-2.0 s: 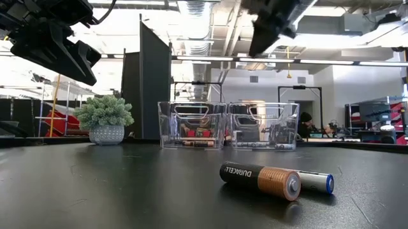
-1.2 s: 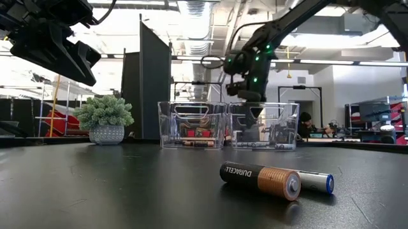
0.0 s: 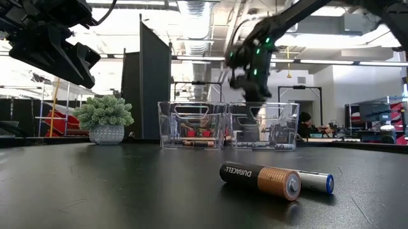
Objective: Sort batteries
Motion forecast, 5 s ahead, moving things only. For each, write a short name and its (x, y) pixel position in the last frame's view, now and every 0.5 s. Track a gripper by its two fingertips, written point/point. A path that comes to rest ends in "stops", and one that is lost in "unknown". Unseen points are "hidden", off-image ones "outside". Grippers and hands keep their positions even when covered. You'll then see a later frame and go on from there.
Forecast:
large black and copper Duracell battery: (260, 181) (260, 181) (260, 181) (260, 181) (260, 181) (260, 181) (260, 181) (251, 182) (235, 185) (214, 189) (202, 191)
silver battery with blue end: (298, 180) (298, 180) (298, 180) (298, 180) (298, 180) (298, 180) (298, 180) (297, 180) (297, 179) (297, 179) (313, 169)
right gripper: (254, 119)/(251, 117) (255, 59)/(251, 56) outside outside (288, 97)/(280, 89) (301, 143)/(296, 136) (293, 159)/(286, 150) (287, 174)/(285, 164) (282, 189)/(290, 178) (281, 186)/(291, 180) (297, 173)/(306, 168)

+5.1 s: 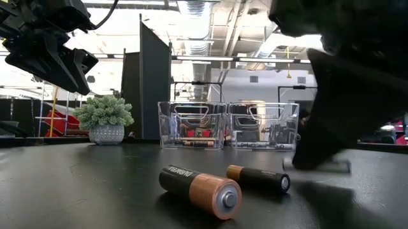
silver battery with blue end: (316, 166) (278, 83) (251, 70) (247, 99) (252, 129) (259, 137) (259, 144) stops
right gripper: (302, 170)/(309, 165) (270, 88)/(273, 84) (247, 73)/(249, 71) (244, 100)/(246, 98) (251, 129)/(252, 127) (260, 135)/(257, 134) (263, 116)/(254, 115) (266, 55)/(259, 50) outside outside (241, 57)/(213, 29)

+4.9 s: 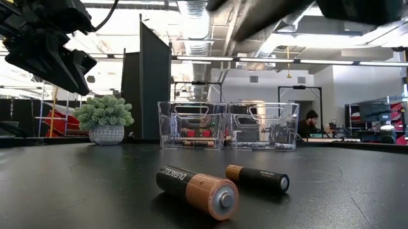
small black and copper Duracell battery: (258, 179) (258, 179) (258, 179) (258, 179) (256, 162) (253, 121) (249, 80) (219, 37) (194, 60) (195, 127) (192, 135)
right gripper: (237, 40)/(210, 9) (255, 122)/(228, 107) (265, 156)/(240, 149) (264, 168)/(242, 165) (258, 167)/(239, 170) (256, 125)/(242, 128) (254, 83)/(244, 86) (223, 40)/(217, 40) (196, 62)/(191, 60) (197, 128)/(193, 128) (194, 134)/(189, 132)

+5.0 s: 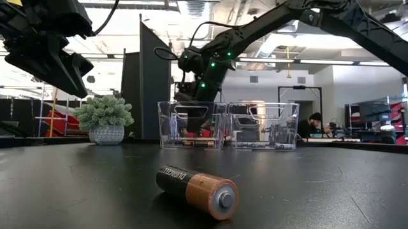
left gripper: (82, 98)/(87, 95) (82, 98)/(87, 95) (82, 98)/(87, 95) (82, 98)/(87, 95) (82, 98)/(87, 95) (83, 99)/(88, 96) (104, 91)/(110, 88) (139, 75)/(146, 72) (169, 78)/(187, 76) (159, 150)/(204, 138) (163, 209)/(215, 186)
right gripper: (194, 134)/(189, 132) (195, 134)/(189, 132) (199, 126)/(192, 124) (211, 97)/(204, 95) (248, 62)/(241, 58) (288, 46)/(278, 37) outside outside outside outside outside

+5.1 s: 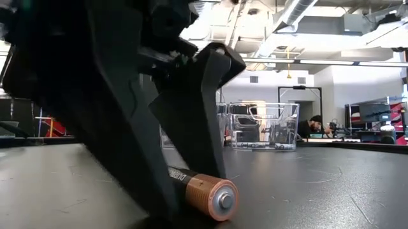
large black and copper Duracell battery: (198, 192) (188, 195) (226, 179) (249, 132) (215, 88) (203, 90) (196, 126) (193, 141) stops
left gripper: (167, 218)/(219, 193) (173, 217)/(206, 201) (220, 195)/(236, 186) (249, 139)/(255, 135) (214, 90)/(218, 88) (202, 93)/(206, 91) (195, 127)/(199, 125) (194, 141)/(198, 139) (195, 137)/(199, 135) (189, 100)/(194, 98) (193, 48)/(200, 41)
right gripper: outside outside outside outside outside (360, 80)/(346, 71) (338, 82)/(324, 73) (330, 83)/(316, 74) (332, 83)/(317, 75) (342, 90)/(329, 85) (407, 91)/(398, 76)

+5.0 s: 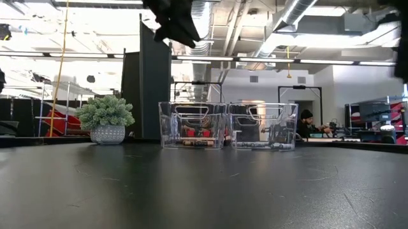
left gripper: (193, 48)/(200, 41) (188, 30)/(192, 17) (176, 30)/(178, 17) (169, 35)/(172, 27) (163, 40)/(166, 37) (161, 41)/(164, 39) (161, 41)/(165, 39) (162, 42)/(165, 39) (163, 42)/(166, 40) (165, 52)/(168, 49) (167, 63)/(170, 60)

